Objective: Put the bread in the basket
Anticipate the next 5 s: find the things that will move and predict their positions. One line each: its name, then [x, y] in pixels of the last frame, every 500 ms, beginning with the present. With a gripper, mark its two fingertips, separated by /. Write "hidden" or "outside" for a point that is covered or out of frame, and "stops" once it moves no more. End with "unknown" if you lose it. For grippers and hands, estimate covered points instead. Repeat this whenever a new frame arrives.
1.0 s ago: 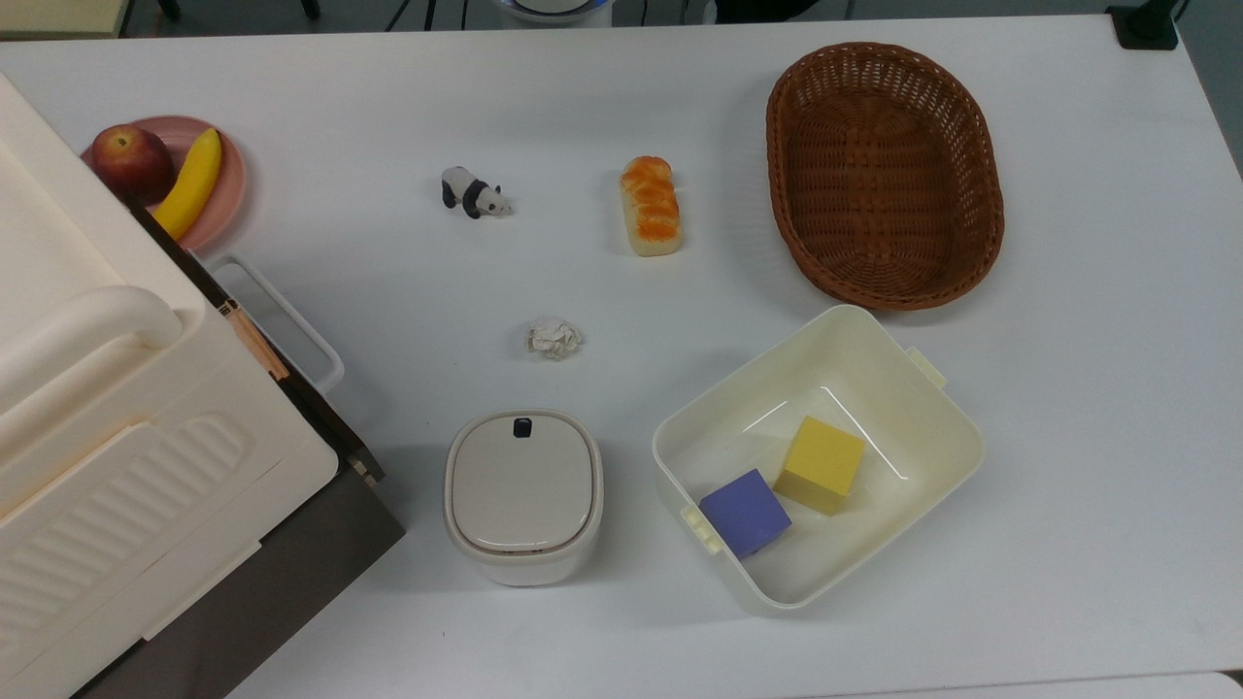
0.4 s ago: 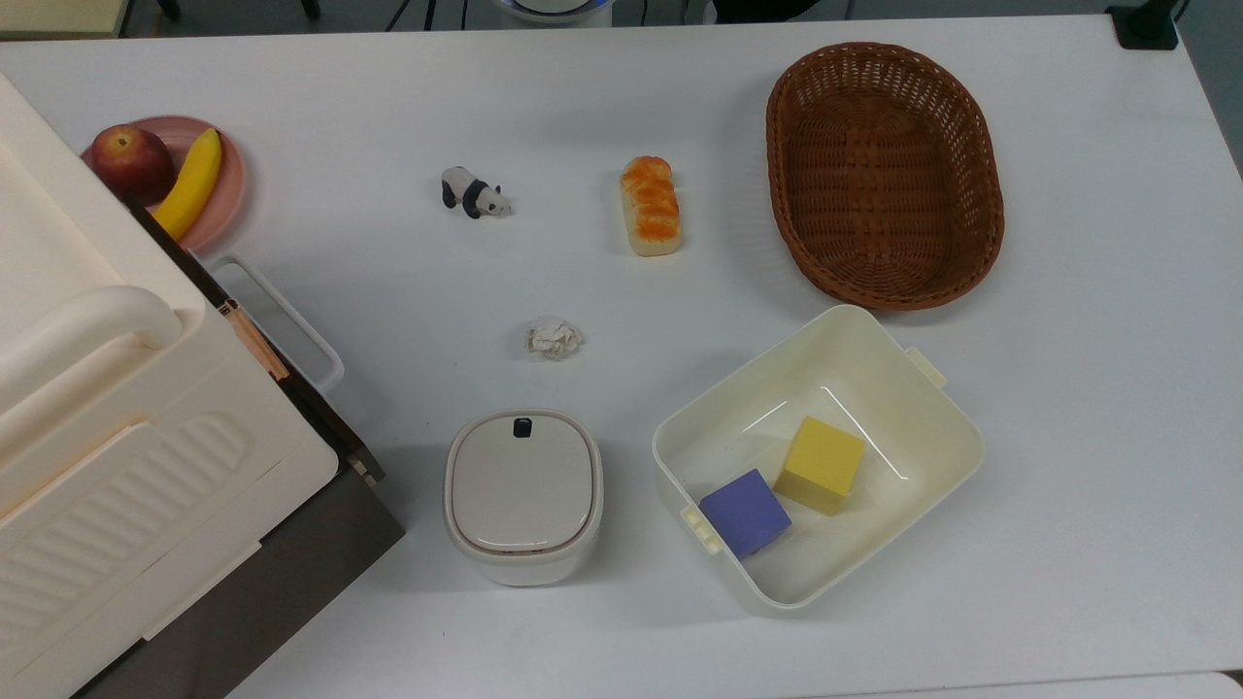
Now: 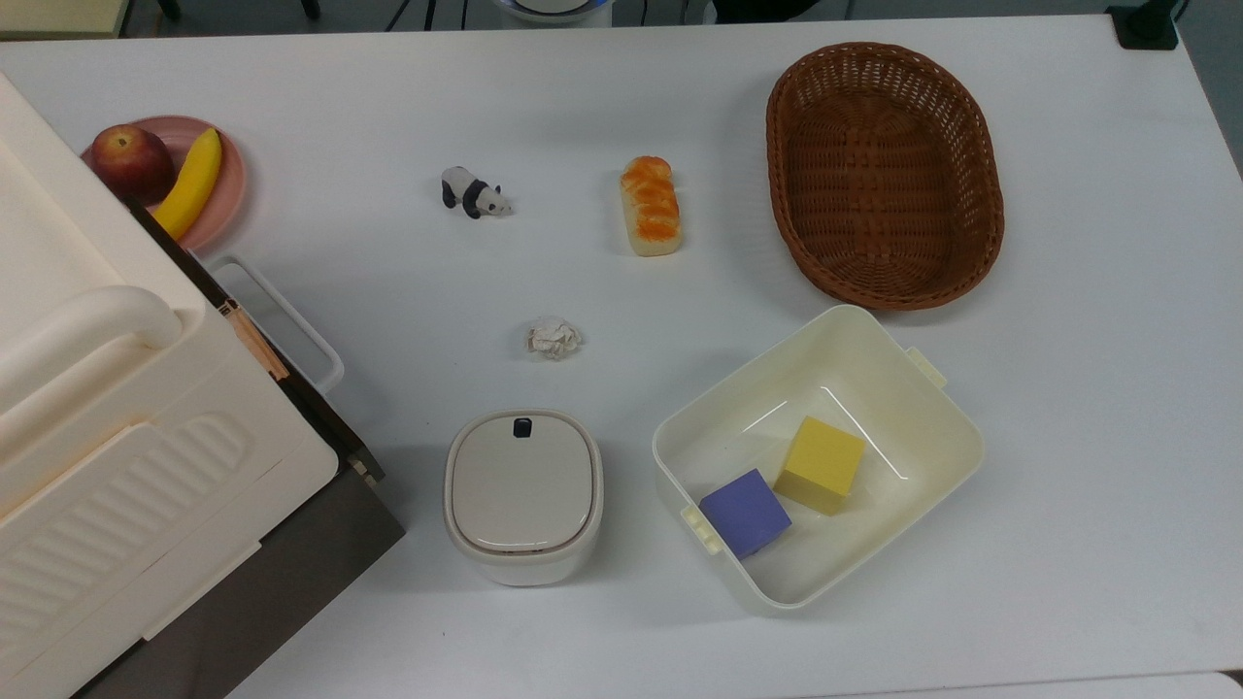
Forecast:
golden bread roll: [651, 206] [651, 206] [651, 206] [651, 206] [651, 206] [651, 206] [651, 206] [651, 209] [662, 212] [792, 139] [848, 118]
gripper: outside outside [496, 50]/[596, 55] [542, 98]/[634, 99] [598, 154]/[681, 148] [613, 188]/[692, 179] [615, 201]/[691, 191] [643, 210]/[657, 208] [656, 209]/[665, 208] [782, 132]/[793, 128] [839, 112]/[851, 107]

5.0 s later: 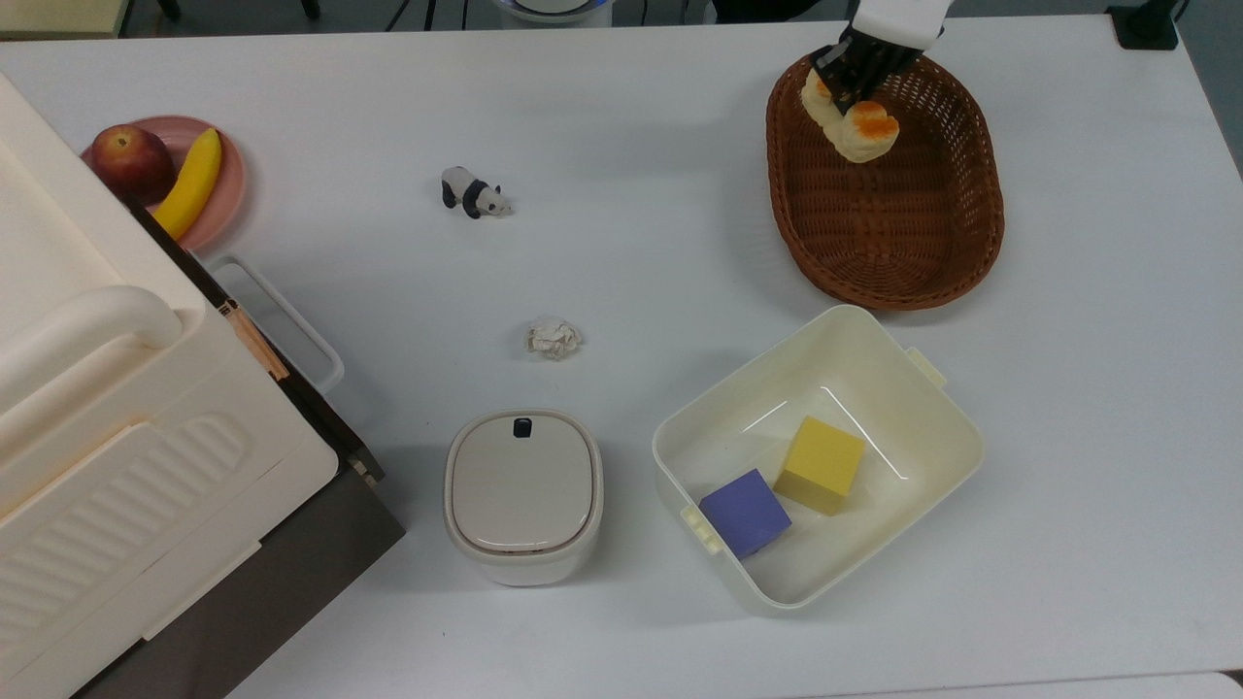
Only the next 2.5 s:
golden bread roll: [849, 115] [841, 163] [828, 170] [837, 165] stops
gripper: [838, 112]/[850, 107] [818, 115]/[886, 88] [814, 107]/[891, 84] [638, 68]/[739, 63] [475, 59]/[581, 65] [450, 52]/[557, 58]

